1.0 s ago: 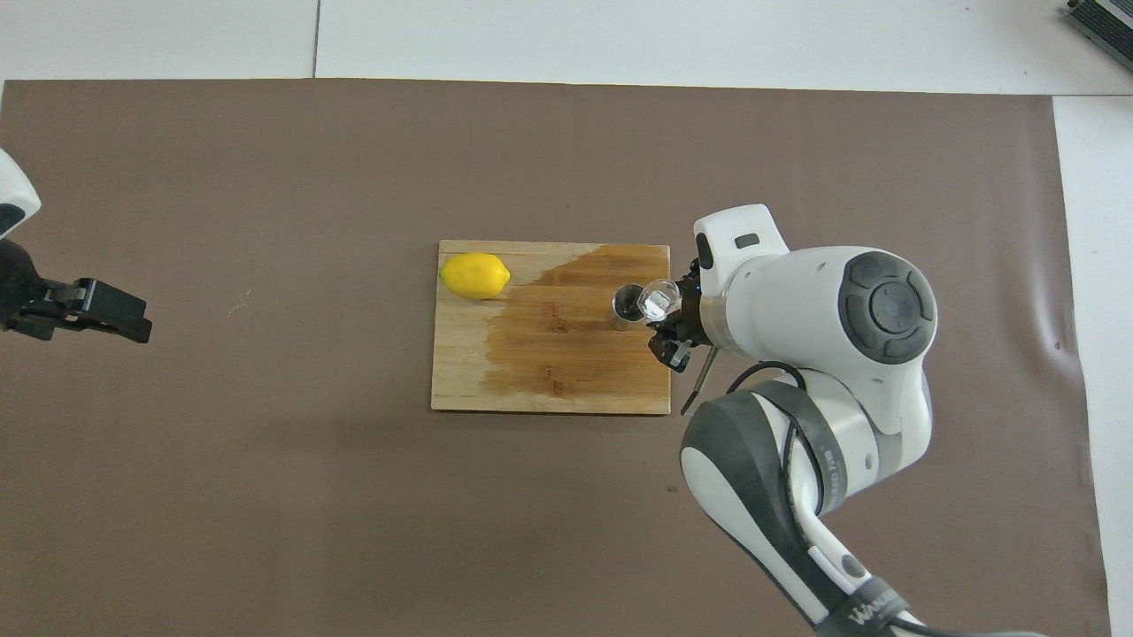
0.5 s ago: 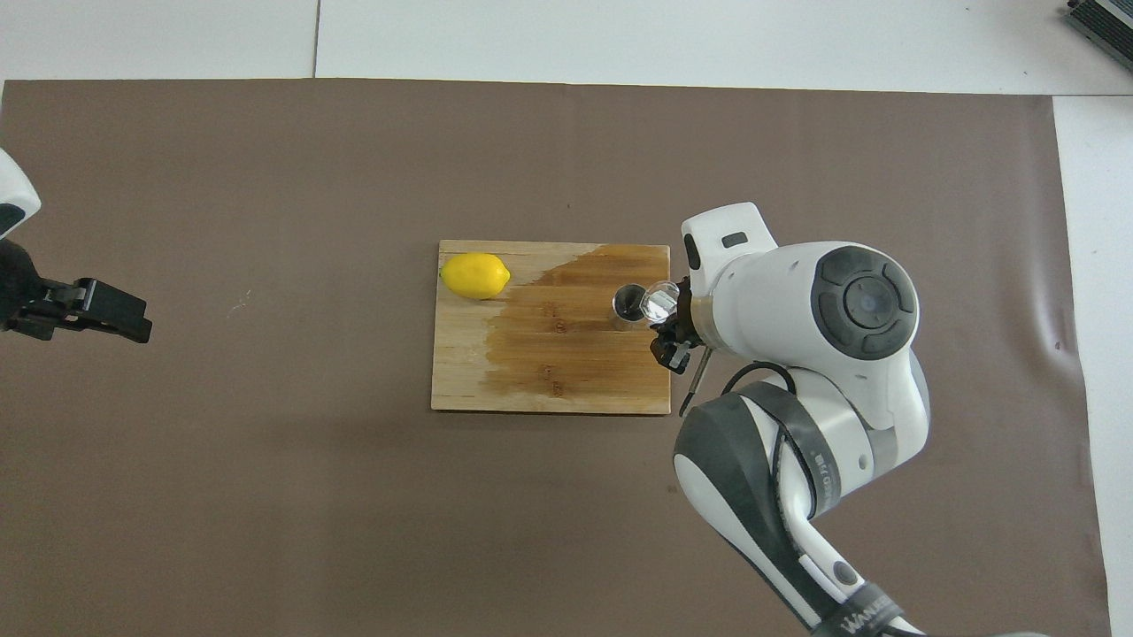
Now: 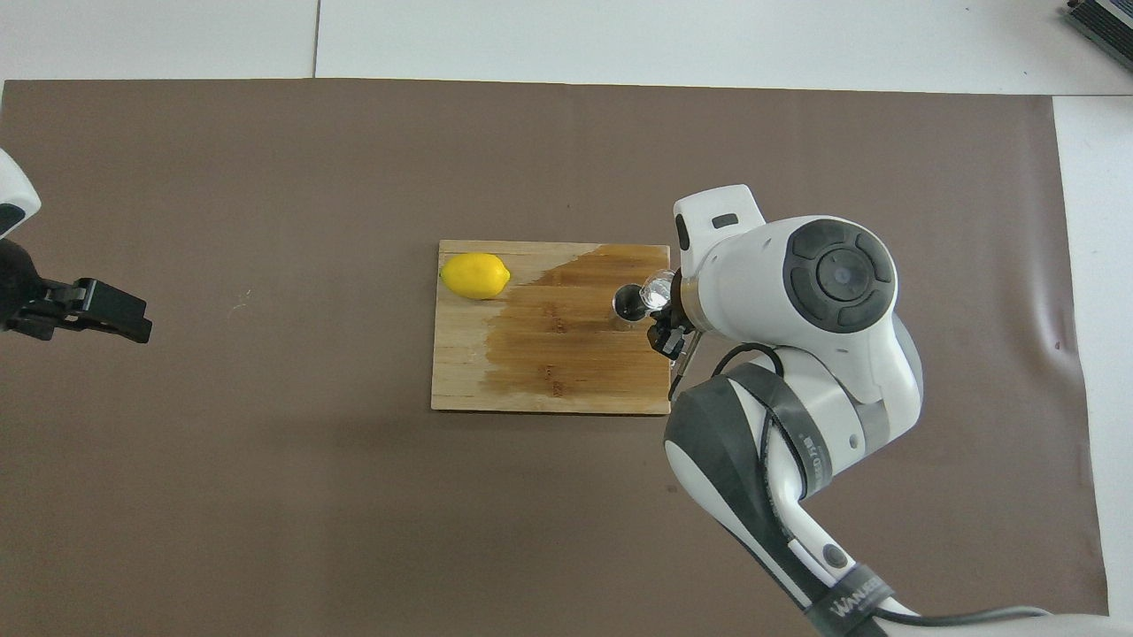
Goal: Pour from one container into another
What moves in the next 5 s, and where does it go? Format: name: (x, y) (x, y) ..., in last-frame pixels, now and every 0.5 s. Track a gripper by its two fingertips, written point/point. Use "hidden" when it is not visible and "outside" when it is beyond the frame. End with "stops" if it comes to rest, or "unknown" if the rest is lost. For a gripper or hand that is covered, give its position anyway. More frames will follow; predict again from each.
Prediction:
small clear glass: (657, 294) (653, 295) (651, 296) (647, 296) (644, 297) (645, 294) (655, 273) (750, 239) (840, 243) (889, 249) (895, 278)
robot's right gripper: (678, 280)/(660, 313) (678, 283)/(660, 316) (674, 280)/(657, 313) (676, 279)/(659, 311) (668, 283)/(650, 315) (665, 281)/(649, 313) (673, 264)/(656, 299) (751, 224)/(740, 261) (841, 233)/(831, 266) (886, 233)/(875, 263) (888, 262)/(882, 291)

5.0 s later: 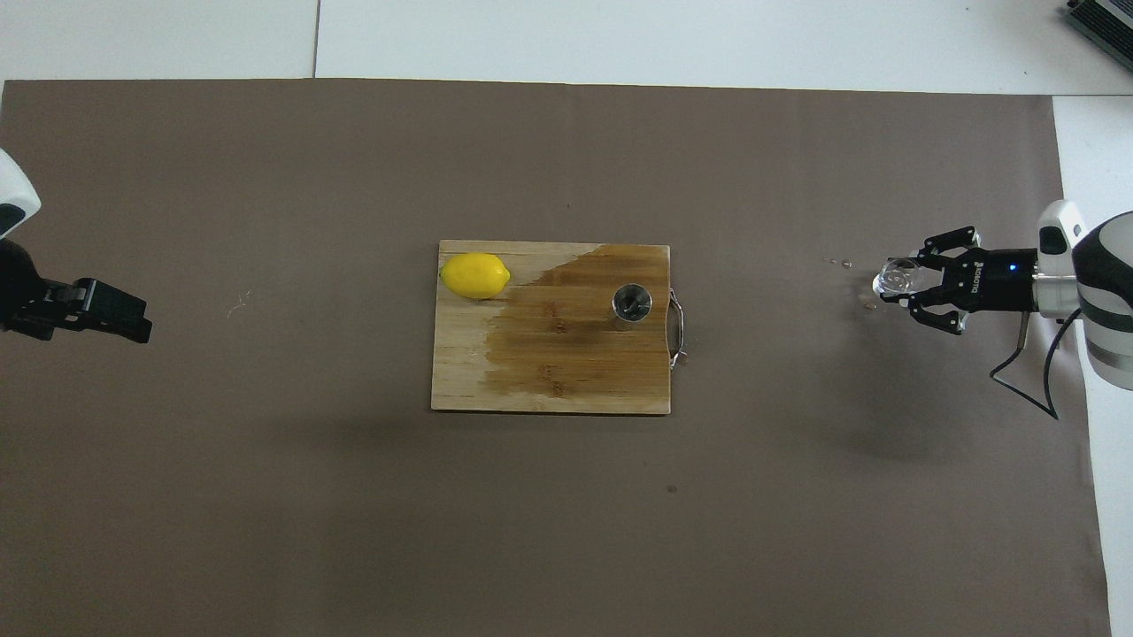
robot's right gripper: (888, 264)/(882, 293) (876, 273)/(870, 303) (872, 278)/(867, 308) (883, 261)/(873, 319) (898, 222)/(878, 279) (922, 193)/(889, 239) (959, 188)/(891, 213) (1015, 235)/(927, 224) (1110, 312)/(1009, 291) outside/(1058, 310) outside/(1050, 318)

